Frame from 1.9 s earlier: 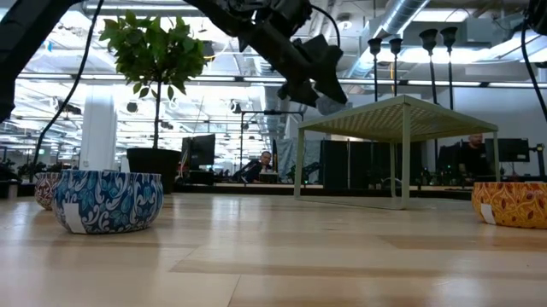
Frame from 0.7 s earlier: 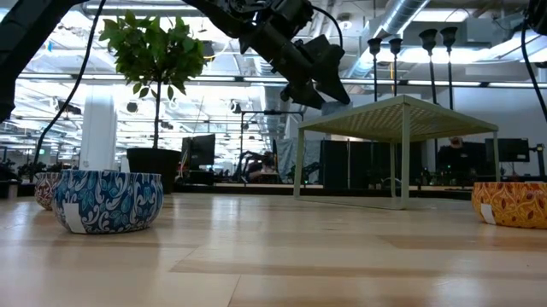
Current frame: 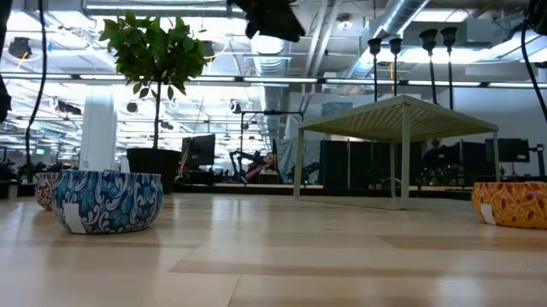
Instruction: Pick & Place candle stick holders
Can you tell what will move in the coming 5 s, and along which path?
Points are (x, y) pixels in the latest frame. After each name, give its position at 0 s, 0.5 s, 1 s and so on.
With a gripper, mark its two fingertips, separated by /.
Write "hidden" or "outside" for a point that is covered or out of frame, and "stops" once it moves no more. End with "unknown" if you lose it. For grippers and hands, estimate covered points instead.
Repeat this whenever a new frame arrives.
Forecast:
light blue patterned candle holder: (337, 111) (337, 111) (337, 111) (337, 111) (337, 111) (337, 111) (337, 111) (341, 111) (351, 111) (356, 111) (356, 111)
left gripper: (305, 34)/(298, 41) (302, 75)/(296, 78) (311, 109)/(306, 112) (315, 107)/(309, 110) (315, 105)/(311, 108) (320, 106)/(315, 110) (325, 109)/(320, 112) (332, 111)/(327, 114) (337, 113)/(332, 116) (303, 77)/(297, 81) (211, 75)/(215, 82)

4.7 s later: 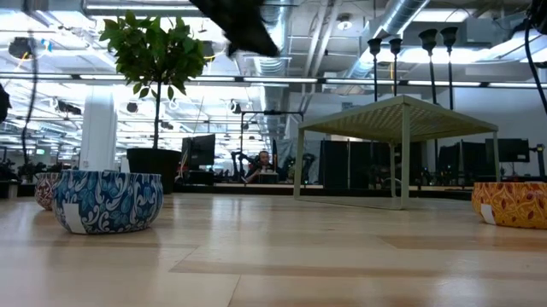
left gripper: (279, 53)/(273, 56) (166, 90)/(177, 99) (76, 126)/(103, 137) (87, 146)/(110, 150) (101, 145)/(106, 144) (101, 136)/(112, 140) (95, 138)/(121, 153) (85, 150)/(120, 166) (61, 173)/(103, 182) (44, 188)/(89, 190) (43, 191)/(88, 192)

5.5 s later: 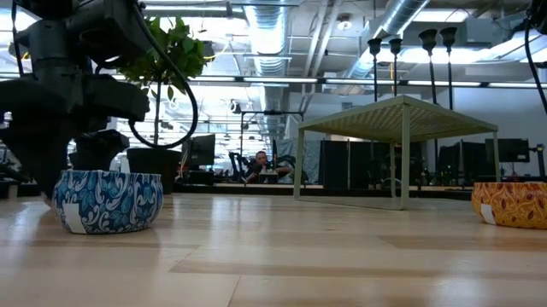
red and white patterned candle holder: (74, 191) (125, 160) (207, 109) (278, 86) (335, 89) (366, 91) (318, 75) (313, 97) (322, 102) (322, 102) (324, 106)
left gripper: (54, 200)/(89, 195) (115, 169)/(134, 161) (216, 111)/(205, 113) (295, 84)/(268, 93) (353, 85)/(324, 97) (386, 84)/(355, 103) (335, 72)/(306, 84) (328, 98)/(301, 107) (339, 100)/(310, 112) (339, 100)/(310, 112) (341, 105)/(312, 115)

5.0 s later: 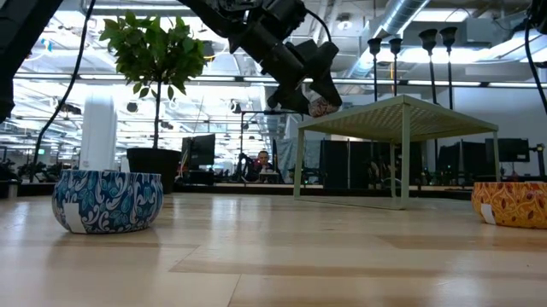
dark blue floral candle holder: (108, 202) (108, 202) (108, 202) (108, 202) (108, 202) (108, 202) (108, 202) (107, 202) (102, 203) (108, 202) (205, 104)
left gripper: (341, 105)/(312, 115) (344, 104)/(317, 114) (329, 63)/(309, 79) outside outside (125, 52)/(147, 67) (81, 93)/(141, 132) (83, 140)/(152, 166) (65, 197)/(146, 197) (68, 217)/(142, 206) (203, 109)/(197, 111)

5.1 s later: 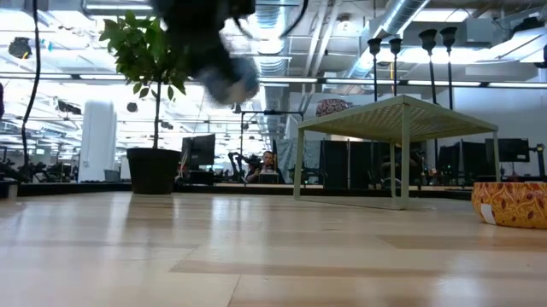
dark blue floral candle holder: (229, 80) (321, 50) (370, 74) (377, 80) (379, 84) (385, 89) (393, 91) (396, 92) stops
left gripper: (237, 81)/(211, 86) (341, 41)/(309, 62) (392, 69)/(358, 85) (400, 75)/(364, 91) (402, 78)/(367, 95) (408, 82)/(372, 99) (412, 81)/(377, 100) (380, 43)/(358, 54) (363, 38)/(354, 43) (381, 80)/(375, 84) (388, 91)/(382, 95)

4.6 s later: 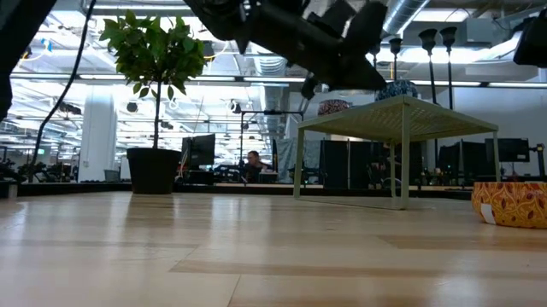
right gripper: outside outside outside outside outside outside (381, 86)/(385, 86) (363, 79)/(368, 80) (357, 93)/(362, 93) (368, 102)/(373, 102) (367, 99)/(372, 99)

